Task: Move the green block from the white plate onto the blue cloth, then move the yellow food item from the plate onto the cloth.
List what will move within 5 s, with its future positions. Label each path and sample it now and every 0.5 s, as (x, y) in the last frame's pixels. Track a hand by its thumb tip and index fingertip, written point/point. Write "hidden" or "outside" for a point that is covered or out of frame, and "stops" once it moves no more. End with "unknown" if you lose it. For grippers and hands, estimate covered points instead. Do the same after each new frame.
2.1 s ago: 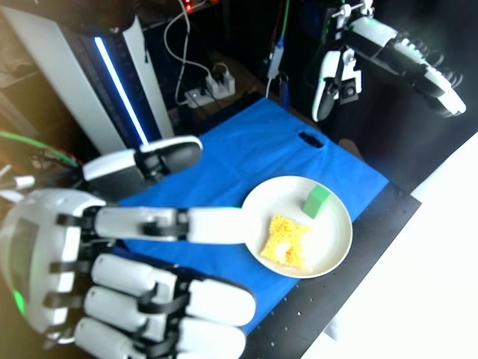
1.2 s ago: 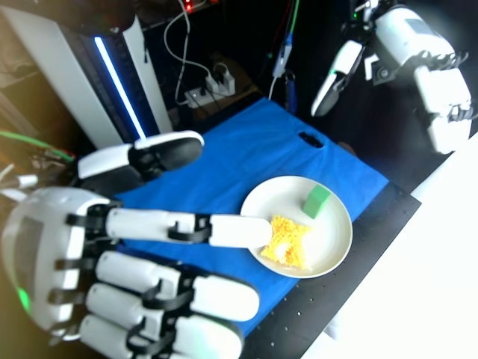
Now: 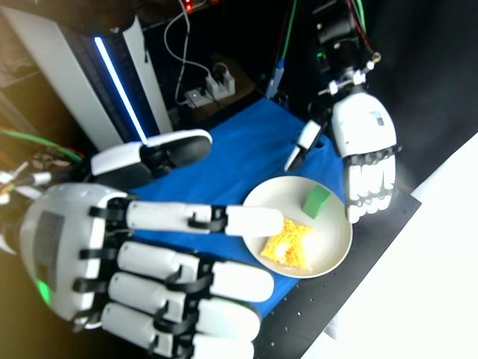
green block: (316, 201) (316, 201) (316, 201) (308, 197) (304, 197) (302, 197) (301, 197) (303, 194) (319, 176) (329, 164) (329, 163)
left robot hand: (208, 141)/(282, 222) (210, 142)/(283, 221) (212, 143)/(285, 221) (212, 139)/(286, 216) (213, 137)/(287, 214) (215, 137)/(289, 213) (216, 137)/(291, 211) (215, 132)/(292, 206) stops
right robot hand: (287, 169)/(353, 221) (292, 178)/(342, 221) (297, 186)/(332, 221) (306, 186)/(328, 210) (302, 186)/(334, 222) (293, 188)/(327, 231) (289, 189)/(313, 225) (295, 190)/(308, 210) (308, 173)/(324, 191) (316, 162)/(332, 179) (316, 160)/(330, 177)

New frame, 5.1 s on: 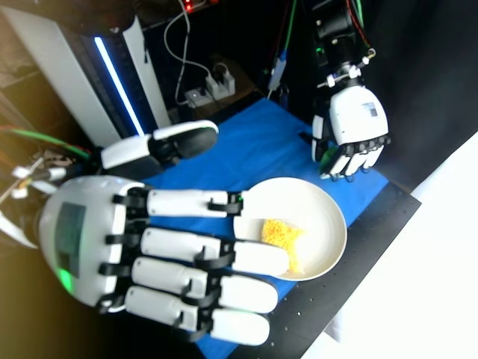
left robot hand: (216, 132)/(292, 205) (216, 133)/(292, 206) (215, 131)/(293, 206) (234, 158)/(316, 225) (250, 180)/(337, 238) (262, 195)/(350, 244) (271, 210)/(347, 231) (273, 216)/(347, 233) (273, 219)/(341, 228) (271, 220)/(338, 227) (270, 221)/(341, 228)
right robot hand: (316, 160)/(329, 177) (314, 161)/(331, 185) (310, 159)/(343, 197) (302, 151)/(364, 195) (300, 136)/(392, 171) (302, 120)/(421, 141) (306, 114)/(428, 126) (302, 111)/(427, 119) (296, 110)/(420, 120) stops

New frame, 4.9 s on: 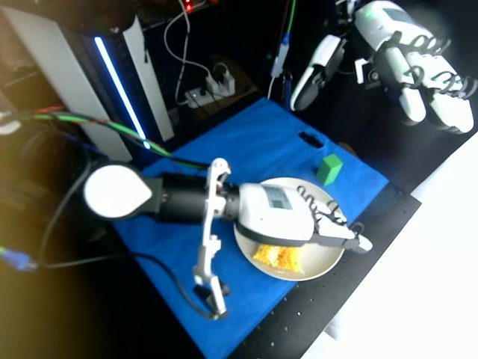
yellow food item: (281, 246) (281, 246) (281, 248) (279, 249) (279, 251) (279, 254) (270, 269) (253, 284) hidden (211, 296) (213, 291)
white plate: (291, 229) (291, 229) (291, 229) (291, 229) (292, 230) (292, 232) (289, 240) stops
left robot hand: (270, 221)/(344, 226) (269, 224)/(330, 235) (269, 229)/(320, 241) (269, 232)/(305, 245) (269, 234)/(299, 247) (269, 237)/(298, 250) (257, 251)/(287, 264) (236, 267)/(266, 280) (200, 285)/(232, 300) (196, 276)/(232, 290) (196, 265)/(278, 282)
right robot hand: (294, 110)/(417, 121) (295, 111)/(417, 121) (294, 111)/(416, 121) (296, 112)/(417, 122) (297, 113)/(415, 123) (292, 113)/(409, 126) (297, 118)/(409, 135) (300, 120)/(409, 137) (300, 123)/(407, 141) (300, 124)/(404, 143) (300, 125)/(403, 144)

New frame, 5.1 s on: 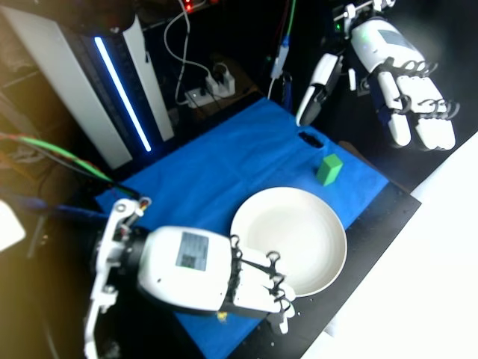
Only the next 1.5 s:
left robot hand: (196, 264)/(283, 281) (200, 251)/(303, 261) (193, 222)/(298, 237) (178, 191)/(280, 211)
right robot hand: (300, 125)/(403, 144) (299, 122)/(405, 140) (297, 103)/(415, 121) (295, 82)/(429, 101)

